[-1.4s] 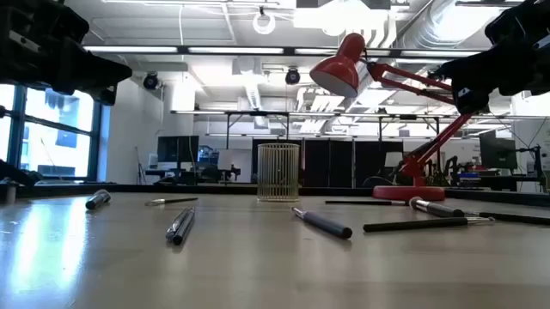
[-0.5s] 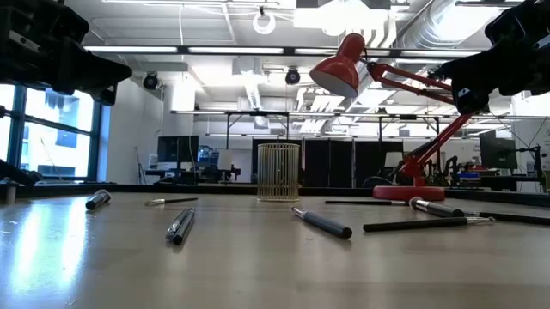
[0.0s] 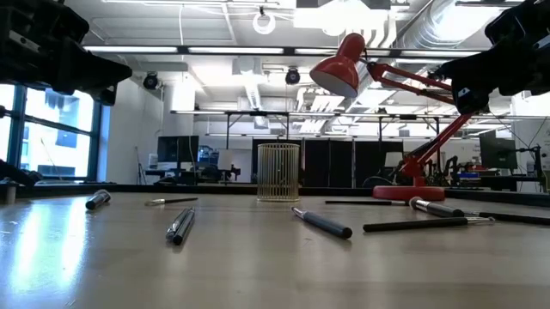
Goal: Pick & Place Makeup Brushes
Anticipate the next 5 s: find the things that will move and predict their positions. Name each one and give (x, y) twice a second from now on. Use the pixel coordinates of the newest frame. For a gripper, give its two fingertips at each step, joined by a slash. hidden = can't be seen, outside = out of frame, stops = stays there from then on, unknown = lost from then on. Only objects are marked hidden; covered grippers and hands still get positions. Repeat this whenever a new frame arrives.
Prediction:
robot's left gripper: (129, 71)/(129, 70) (129, 70)/(129, 70) (128, 69)/(127, 69) (141, 51)/(141, 51) (170, 51)/(170, 51) (213, 58)/(213, 58) (218, 85)/(218, 85) (167, 136)/(173, 135) (146, 186)/(158, 187) (152, 190)/(164, 191) (146, 210)/(157, 212)

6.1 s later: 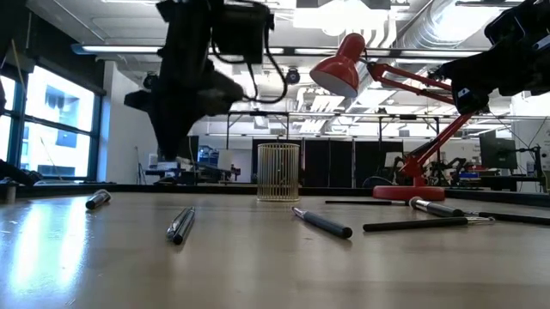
thin black makeup brush with pale tip: (205, 167) (216, 149) (244, 139) (255, 148) (260, 150) (262, 147) (271, 137) (280, 129) (287, 134) (293, 139) (303, 143)
robot's left gripper: (167, 159)/(167, 159) (163, 138)/(163, 138) (204, 123)/(204, 123) (216, 143)/(216, 143) (221, 151)/(221, 151) (221, 144)/(221, 144) (225, 131)/(225, 131) (236, 122)/(236, 122) (240, 121)/(242, 118) (248, 124)/(253, 113) (242, 115)/(246, 106)
robot's right gripper: (443, 69)/(443, 70) (443, 69)/(443, 69) (441, 72)/(441, 72) (408, 107)/(408, 107) (315, 118)/(315, 118) (267, 121)/(266, 116) (286, 135)/(283, 127) (287, 134)/(286, 132) (289, 137)/(288, 137) (293, 142)/(293, 141) (307, 150)/(307, 150)

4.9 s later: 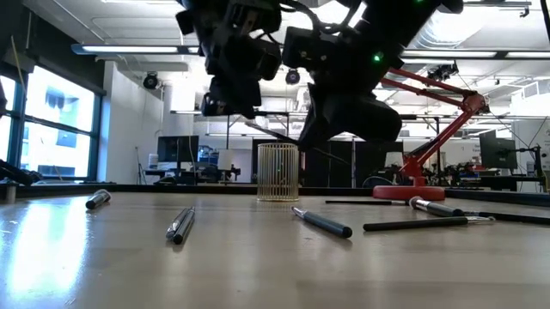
thin black makeup brush with pale tip: (297, 143) (325, 140) (321, 118) (287, 105) (277, 140) (276, 170) stops
robot's left gripper: (251, 117)/(256, 106) (179, 119)/(181, 115) (144, 146)/(148, 139) (157, 140)/(162, 133) (162, 138)/(169, 131) (163, 137)/(170, 131) (183, 104)/(182, 104) (191, 87)/(191, 87) (179, 89)/(179, 89) (170, 94)/(170, 94) (174, 93)/(174, 93)
robot's right gripper: (303, 148)/(303, 148) (341, 159)/(341, 158) (308, 95)/(308, 96) (284, 104)/(284, 104) (277, 124)/(279, 125) (277, 119)/(278, 121) (299, 96)/(299, 96) (378, 99)/(378, 99) (423, 133)/(423, 133) (427, 199)/(437, 198) (407, 219)/(411, 219)

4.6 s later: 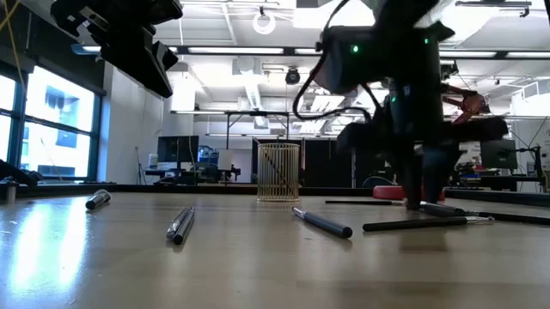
thick makeup brush with silver ferrule: (435, 209) (433, 208) (329, 132) (300, 108) (283, 124) (281, 168) stops
robot's left gripper: (170, 94)/(170, 94) (175, 93)/(175, 93) (184, 95)/(184, 95) (204, 93)/(204, 93) (208, 104)/(208, 104) (206, 107)/(206, 106) (193, 116)/(193, 116) (184, 126)/(183, 126) (204, 169)/(204, 169) (210, 165)/(210, 165) (210, 168)/(198, 172)
robot's right gripper: (420, 211)/(432, 210) (390, 207)/(394, 207) (310, 115)/(312, 117) (294, 79)/(295, 80) (279, 105)/(281, 107) (279, 104)/(281, 107) (295, 101)/(295, 101) (324, 117)/(324, 117) (332, 116)/(332, 116) (333, 119)/(333, 119) (334, 121)/(334, 121)

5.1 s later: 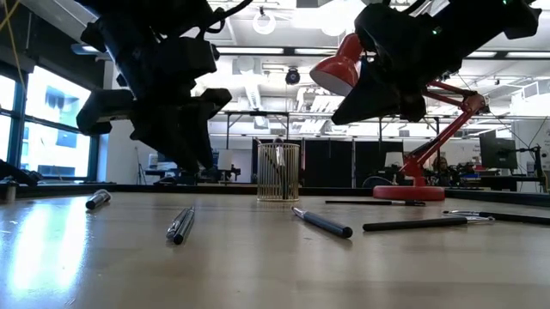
slim black makeup brush: (178, 223) (178, 223) (178, 223) (178, 223) (178, 223) (178, 223) (178, 223) (178, 223) (178, 223) (241, 222) (241, 222)
long black makeup brush: (185, 226) (185, 226) (185, 226) (185, 226) (185, 226) (185, 226) (185, 226) (185, 226) (185, 226) (298, 224) (298, 224)
thick black angled makeup brush: (322, 223) (322, 223) (322, 223) (322, 223) (322, 223) (322, 223) (322, 223) (322, 223) (322, 223) (409, 225) (452, 233)
black makeup brush with silver ferrule: (428, 224) (428, 224) (428, 224) (428, 224) (428, 224) (428, 224) (428, 224) (428, 224) (428, 224) (455, 227) (510, 239)
robot's left gripper: (210, 167)/(197, 172) (200, 168)/(191, 170) (190, 171)/(194, 166) (197, 111)/(200, 108) (144, 98)/(145, 98) (204, 131)/(220, 126) (188, 201)/(207, 199) (165, 202)/(185, 200) (154, 223)/(175, 222) (163, 251)/(186, 250) (166, 250)/(169, 250)
robot's right gripper: (334, 121)/(334, 121) (334, 120)/(334, 120) (341, 152)/(341, 152) (337, 150)/(337, 150) (336, 149)/(336, 149) (340, 148)/(340, 148) (343, 149)/(343, 149) (344, 149)/(344, 149) (345, 149)/(345, 149) (346, 149)/(346, 149) (359, 146)/(359, 146)

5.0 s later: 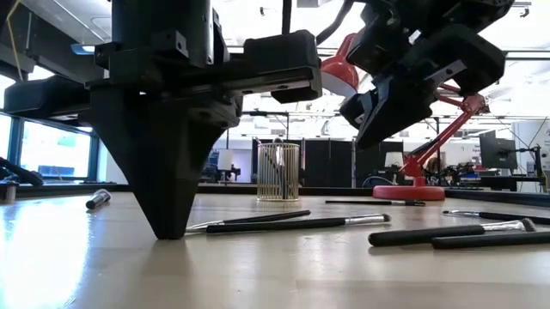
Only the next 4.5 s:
slim black makeup brush: (241, 222) (242, 221) (239, 214) (234, 205) (240, 203) (269, 190) (294, 185) (311, 181) (314, 179) (304, 180)
black makeup brush with silver ferrule: (510, 239) (535, 249) (528, 247) (510, 239) (492, 233) stops
robot's left gripper: (166, 250)/(169, 250) (168, 249)/(169, 249) (181, 245)/(181, 245) (189, 206)/(189, 206) (207, 202)/(207, 202) (255, 169)/(255, 169) (280, 162)/(280, 162) (308, 152)/(308, 152) (311, 151)/(311, 151) (284, 160)/(284, 160)
robot's right gripper: (359, 146)/(359, 146) (358, 171)/(345, 166) (332, 161)/(321, 155) (318, 158)/(311, 149) (339, 129)/(335, 130) (332, 155)/(318, 144) (309, 189)/(296, 173) (319, 207)/(305, 192) (311, 200)/(310, 198) (310, 201)/(308, 198)

